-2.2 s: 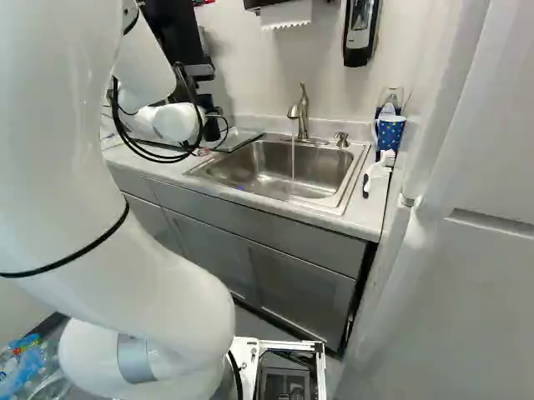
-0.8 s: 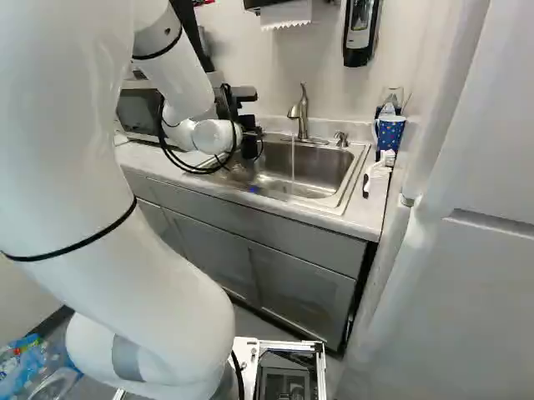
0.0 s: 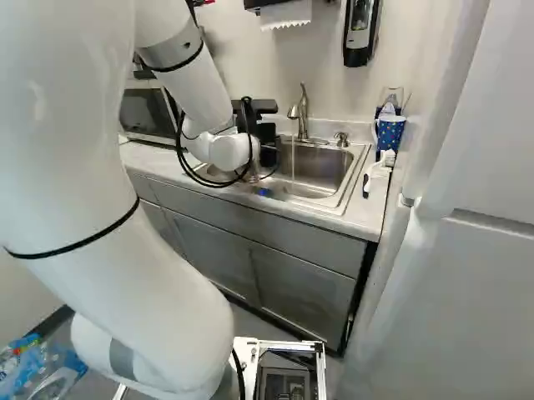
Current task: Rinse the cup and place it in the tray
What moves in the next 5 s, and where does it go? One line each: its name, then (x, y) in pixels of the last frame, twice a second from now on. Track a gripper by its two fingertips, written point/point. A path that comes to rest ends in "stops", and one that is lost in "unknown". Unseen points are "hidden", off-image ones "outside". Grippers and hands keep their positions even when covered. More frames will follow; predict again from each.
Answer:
black cup: (267, 145) (278, 147) (288, 148) (293, 149) stops
robot gripper: (258, 137)/(279, 138) (268, 138)/(289, 140) (278, 140)/(299, 142) (283, 141)/(305, 143) stops

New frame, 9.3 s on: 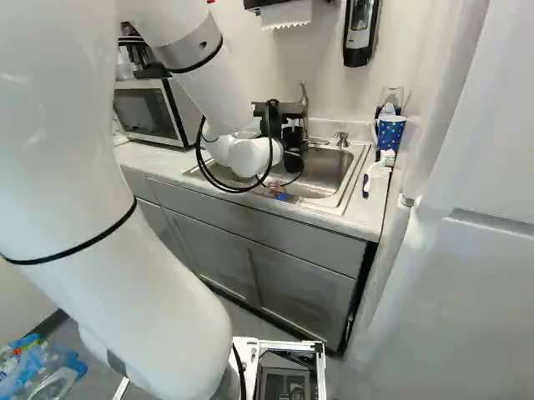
black cup: (293, 149) (287, 149) (281, 149) (272, 147) (261, 141) (253, 131) (249, 126) (246, 124) (244, 122) stops
robot gripper: (283, 141)/(305, 143) (277, 141)/(298, 142) (271, 140)/(292, 142) (262, 139)/(283, 140) (252, 133)/(273, 134) (245, 124)/(265, 125) (241, 117)/(261, 119) (239, 115)/(259, 118) (236, 113)/(256, 117) (235, 111)/(254, 117) (239, 109)/(254, 120)

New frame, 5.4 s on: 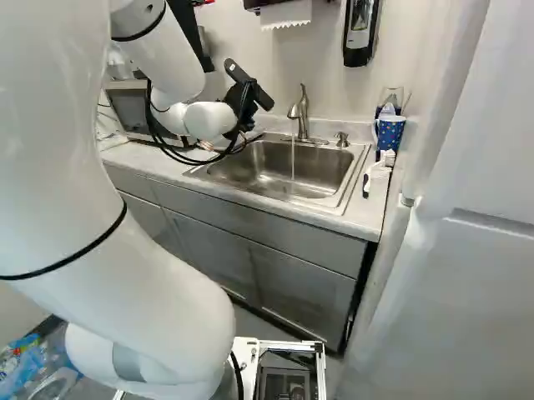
robot gripper: (243, 107)/(253, 123) (246, 106)/(252, 124) (249, 106)/(251, 125) (253, 107)/(249, 126) (255, 108)/(247, 126) (255, 108)/(247, 126) (258, 111)/(245, 126) (258, 111)/(245, 126) (256, 109)/(247, 126) (254, 107)/(249, 126) (250, 107)/(251, 125)

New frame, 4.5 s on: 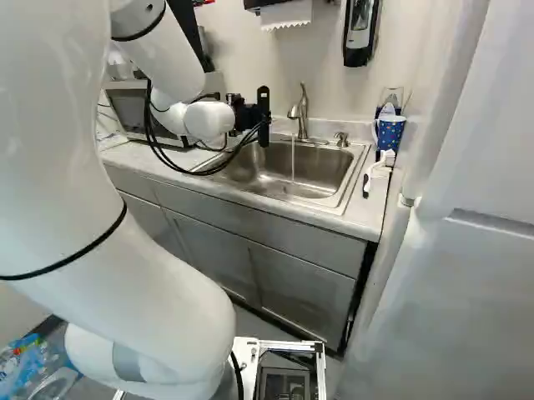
black cup: (247, 117) (246, 117) (245, 117) (244, 118) (243, 119) (242, 120) (241, 120) (241, 119) (234, 115) (228, 113) (228, 118)
robot gripper: (254, 107)/(249, 126) (250, 107)/(251, 125) (246, 107)/(252, 123) (243, 107)/(253, 122) (239, 109)/(254, 120) (235, 111)/(255, 118) (234, 112)/(254, 114) (234, 111)/(254, 112) (228, 107)/(247, 108) (221, 104)/(240, 106) (221, 108)/(240, 110)

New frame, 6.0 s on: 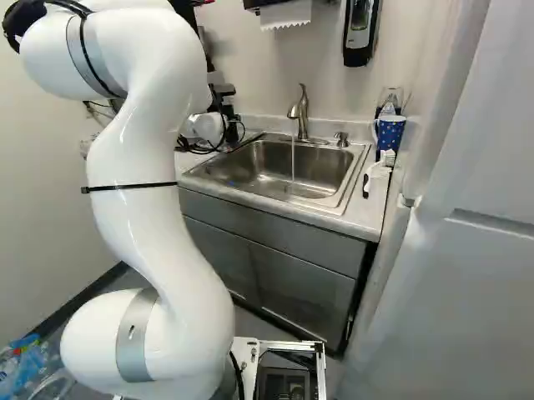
robot gripper: (221, 117)/(239, 118) (219, 116)/(242, 118) (217, 115)/(244, 118) (215, 113)/(246, 117) (214, 105)/(245, 108) (213, 97)/(244, 100) (214, 90)/(245, 92) (217, 85)/(249, 88) (222, 81)/(254, 83) (229, 74)/(261, 76) (234, 70)/(266, 72)

